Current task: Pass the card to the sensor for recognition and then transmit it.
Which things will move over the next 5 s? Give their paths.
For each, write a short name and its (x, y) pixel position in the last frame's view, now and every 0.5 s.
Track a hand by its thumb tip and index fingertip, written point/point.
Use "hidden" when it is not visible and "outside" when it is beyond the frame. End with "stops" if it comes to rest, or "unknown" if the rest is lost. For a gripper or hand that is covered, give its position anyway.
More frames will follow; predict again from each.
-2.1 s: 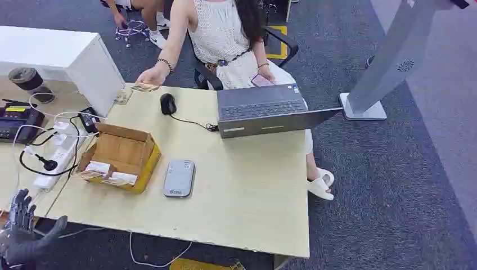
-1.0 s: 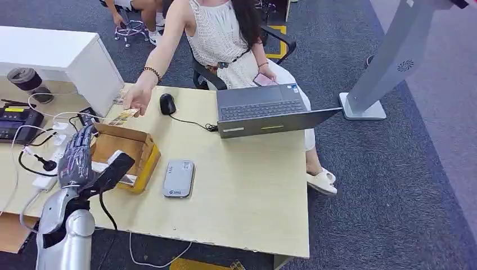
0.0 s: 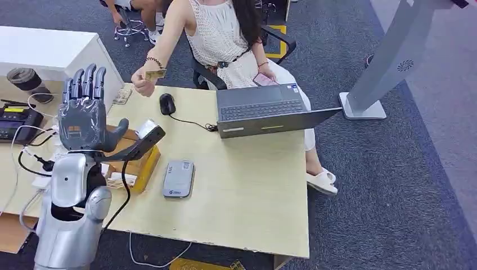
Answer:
gold printed card: (155, 75) (138, 109) (134, 118) (137, 119) (145, 126) (152, 144) (159, 165) (164, 173) (162, 167) (138, 128) (128, 108)
smartphone: (265, 81) (265, 81) (265, 81) (264, 81) (263, 81) (262, 82) (262, 82) (261, 82) (260, 82) (256, 83) (255, 84)
robot hand: (124, 121)/(102, 69) (129, 128)/(111, 76) (131, 128)/(121, 90) (135, 123)/(135, 110) (143, 128)/(141, 117) (150, 145)/(149, 135) (157, 166)/(157, 156) (163, 173)/(163, 163) (162, 167)/(162, 157) (138, 128)/(136, 116) (128, 112)/(126, 97)
human hand on the left: (145, 76)/(149, 81) (136, 100)/(135, 104) (132, 107)/(139, 111) (141, 104)/(145, 108) (167, 101)/(157, 104) (177, 100)/(163, 103) (177, 101)/(163, 103) (175, 98)/(160, 99) (172, 94)/(160, 97) (159, 92)/(164, 99) (148, 95)/(156, 104)
human hand on the right: (275, 79)/(265, 84) (275, 79)/(265, 84) (275, 79)/(265, 84) (275, 79)/(265, 84) (274, 79)/(264, 84) (273, 80)/(263, 84) (272, 81)/(262, 84) (272, 81)/(262, 84) (271, 82)/(261, 84) (267, 83)/(257, 85) (265, 84)/(256, 86)

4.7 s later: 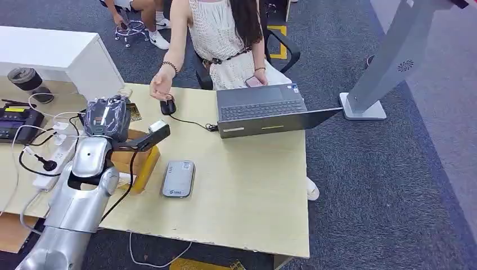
gold printed card: (129, 113) (128, 106) (141, 103) (173, 108) (200, 112) stops
smartphone: (255, 84) (255, 84) (255, 84) (254, 84) (253, 84) (253, 84) (254, 84) (256, 79) (250, 65) (241, 59) (236, 57)
robot hand: (128, 113)/(125, 100) (129, 111)/(126, 96) (135, 125)/(133, 103) (152, 163)/(149, 128) (164, 193)/(162, 149) (145, 194)/(138, 150) (124, 193)/(112, 149) (114, 193)/(99, 150) (111, 197)/(98, 156) stops
human hand on the left: (154, 92)/(165, 100) (144, 97)/(150, 107) (144, 98)/(144, 109) (156, 95)/(153, 101) (166, 91)/(159, 95) (164, 91)/(158, 96) (163, 91)/(158, 96) (164, 91)/(160, 97) (175, 82)/(171, 87) (212, 65)/(217, 72) (227, 58)/(236, 67)
human hand on the right: (265, 84)/(256, 86) (265, 84)/(256, 86) (264, 83)/(255, 86) (262, 82)/(254, 86) (259, 81)/(253, 86) (259, 81)/(253, 86) (261, 80)/(254, 85) (265, 75)/(255, 81) (258, 61)/(249, 66) (249, 53)/(241, 61) (243, 52)/(237, 61)

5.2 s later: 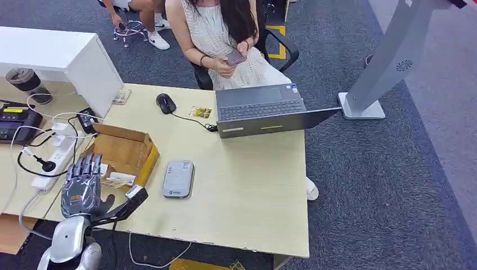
gold printed card: (200, 112) (200, 112) (200, 112) (200, 112) (200, 112) (200, 112) (200, 112) (199, 112) (199, 113) (176, 115) (124, 167)
pink printed card: (113, 181) (113, 181) (113, 183) (118, 183) (111, 177) (118, 168) (125, 160) stops
smartphone: (234, 57) (233, 57) (233, 57) (234, 57) (238, 57) (239, 57) (240, 57) (242, 59) (243, 63) (239, 70) (236, 76)
robot hand: (112, 195)/(100, 154) (113, 195)/(101, 154) (114, 189)/(114, 178) (113, 187)/(112, 176) (110, 183)/(107, 170) (117, 154)/(111, 131) (125, 125)/(116, 92) (135, 148)/(129, 107) (144, 183)/(141, 137) (118, 195)/(109, 150) (87, 202)/(70, 161)
human hand on the left: (227, 59)/(235, 67) (228, 60)/(234, 68) (229, 61)/(234, 68) (227, 59)/(234, 68) (232, 54)/(241, 65) (232, 54)/(242, 66) (233, 54)/(242, 66) (215, 78)/(219, 89) (199, 105)/(198, 112) (172, 111)/(172, 118) (126, 161)/(121, 169)
human hand on the right: (242, 53)/(236, 61) (243, 54)/(236, 62) (244, 54)/(236, 62) (244, 54)/(236, 62) (246, 51)/(240, 60) (248, 51)/(241, 60) (250, 51)/(242, 60) (252, 55)/(243, 63) (253, 58)/(245, 65) (250, 68)/(242, 74) (247, 75)/(239, 79)

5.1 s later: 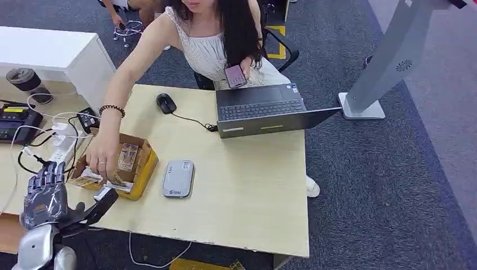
gold printed card: (114, 178) (100, 182) hidden hidden hidden hidden hidden hidden hidden hidden hidden
pink printed card: (127, 157) (127, 157) (127, 157) (127, 157) (127, 157) (128, 157) (128, 161) (126, 168) stops
yellow cardboard box: (116, 164) (116, 164) (116, 164) (116, 164) (116, 164) (116, 164) (115, 168) (113, 176) stops
smartphone: (236, 77) (236, 78) (236, 74) (239, 70) (243, 68) (247, 68) stops
robot hand: (81, 204)/(63, 163) (85, 204)/(66, 164) (111, 196)/(97, 155) (124, 192)/(112, 151) (125, 192)/(114, 152) (125, 188)/(119, 161) (125, 183)/(125, 172) (123, 183)/(123, 172) (121, 181)/(120, 169) (119, 173)/(117, 160) (119, 137)/(117, 124)
human hand on the left: (116, 172)/(111, 180) (107, 178)/(99, 186) (134, 112)/(128, 119) (158, 78)/(154, 85) (172, 69)/(169, 77) (177, 68)/(174, 77) (177, 70)/(174, 78) (177, 71)/(174, 79) (178, 71)/(175, 80) (174, 81)/(173, 89) (153, 92)/(155, 102)
human hand on the right: (247, 76)/(238, 81) (247, 77)/(238, 82) (248, 71)/(240, 77) (250, 68)/(242, 74) (254, 66)/(245, 72) (257, 65)/(249, 71) stops
background person's hand: (122, 23)/(118, 28) (119, 21)/(115, 26) (116, 21)/(111, 26) (117, 19)/(112, 25) (117, 18)/(112, 23) (116, 17)/(111, 22) (117, 18)/(112, 23) (118, 18)/(113, 24) (114, 13)/(107, 18) outside outside

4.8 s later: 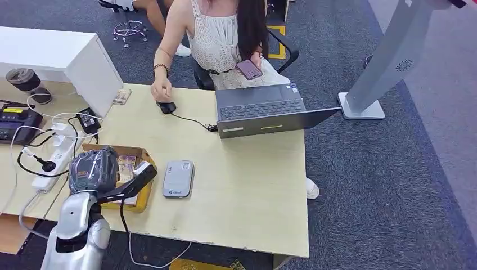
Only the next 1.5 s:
robot hand: (116, 164)/(114, 152) (122, 96)/(120, 83) (128, 87)/(123, 59) (133, 92)/(125, 46)
human hand on the left: (168, 95)/(170, 101) (129, 88)/(133, 104) (141, 95)/(141, 108) (165, 107)/(162, 113)

